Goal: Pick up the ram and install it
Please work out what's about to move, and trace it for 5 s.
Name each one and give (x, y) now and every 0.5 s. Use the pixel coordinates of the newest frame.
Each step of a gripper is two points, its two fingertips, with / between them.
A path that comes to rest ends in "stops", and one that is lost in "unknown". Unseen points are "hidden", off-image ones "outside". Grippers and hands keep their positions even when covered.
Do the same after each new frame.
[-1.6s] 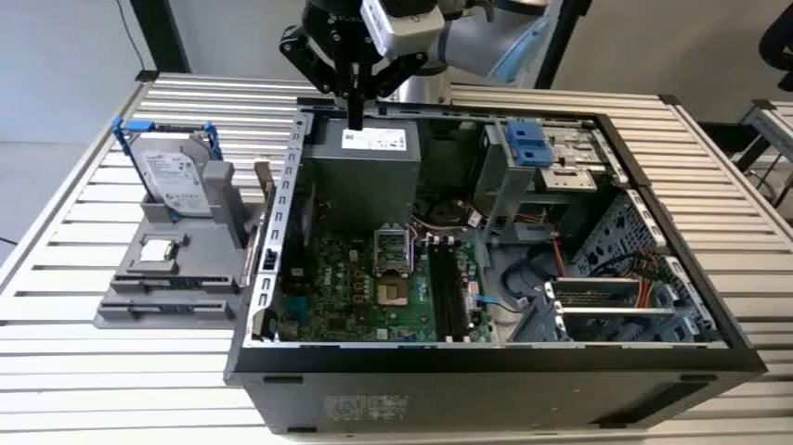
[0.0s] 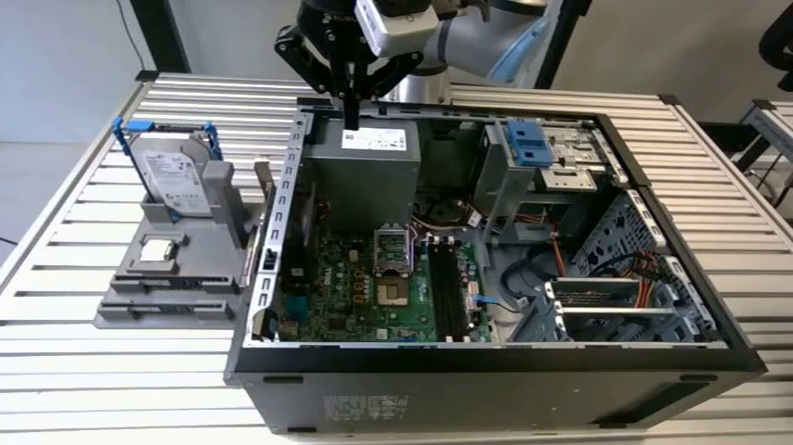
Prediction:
gripper: (354, 124)/(354, 124) (346, 124)/(346, 124) (338, 124)/(338, 124) (330, 124)/(330, 124) (322, 124)/(322, 124) (314, 124)/(314, 124) (305, 124)/(305, 124) (294, 124)/(294, 124) (285, 123)/(285, 123) (278, 123)/(278, 123) (272, 124)/(272, 124)

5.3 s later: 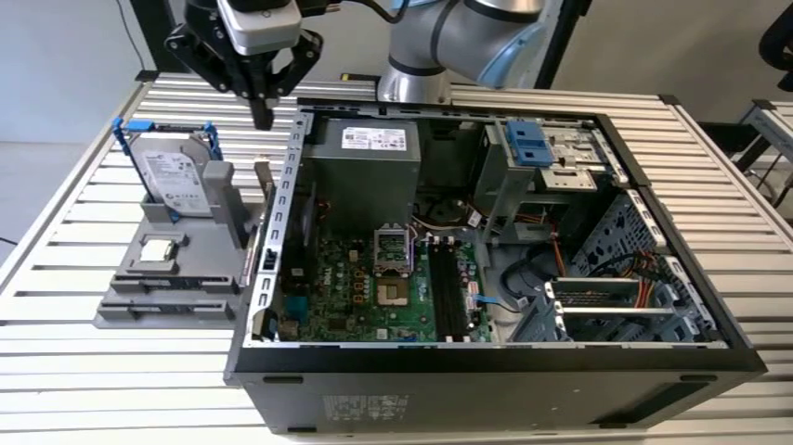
gripper: (267, 124)/(267, 124) (256, 124)/(256, 124) (244, 124)/(244, 124) (229, 124)/(229, 124) (214, 124)/(214, 124) (200, 123)/(200, 123) (189, 123)/(189, 123) (181, 123)/(181, 123) (171, 123)/(171, 123) (160, 122)/(160, 122) (148, 122)/(148, 122)

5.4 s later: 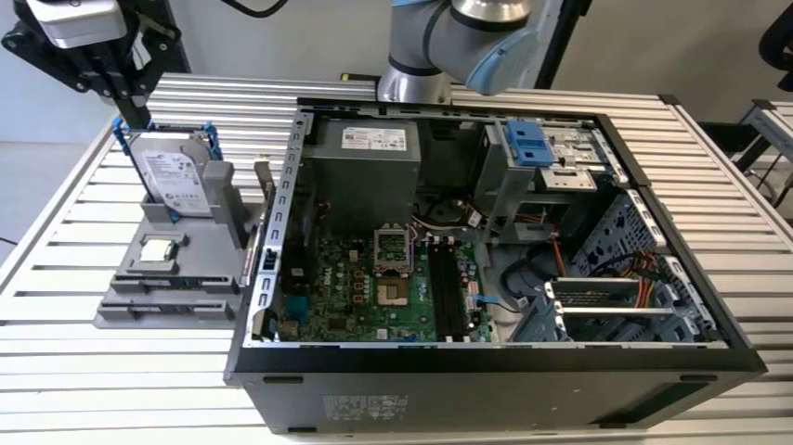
gripper: (142, 122)/(142, 122) (141, 122)/(141, 122) (138, 128)/(138, 128) (134, 135)/(134, 135) (129, 143)/(129, 143) (123, 152)/(123, 152) (117, 162)/(117, 162) (111, 169)/(111, 169) (105, 173)/(105, 173) (97, 178)/(97, 178) (88, 181)/(88, 181)

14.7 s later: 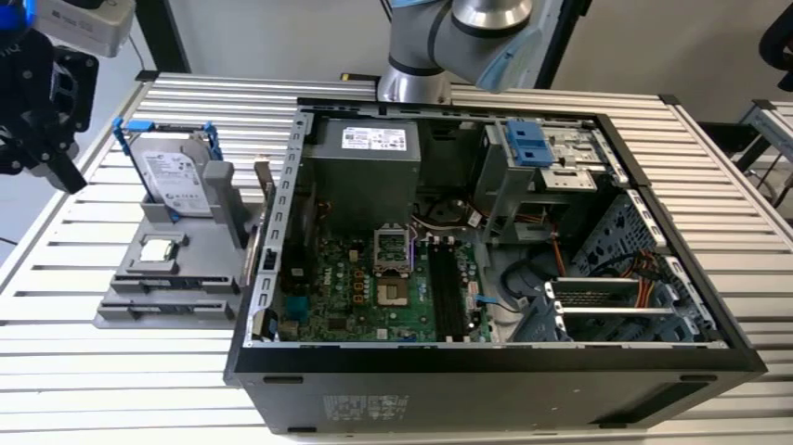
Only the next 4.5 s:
gripper: (72, 184)/(72, 184) (73, 184)/(73, 184) (73, 185)/(73, 185) (72, 185)/(72, 185) (72, 186)/(72, 186) (72, 186)/(72, 186) (72, 186)/(72, 186) (72, 186)/(72, 186) (72, 186)/(72, 186) (89, 140)/(33, 215)

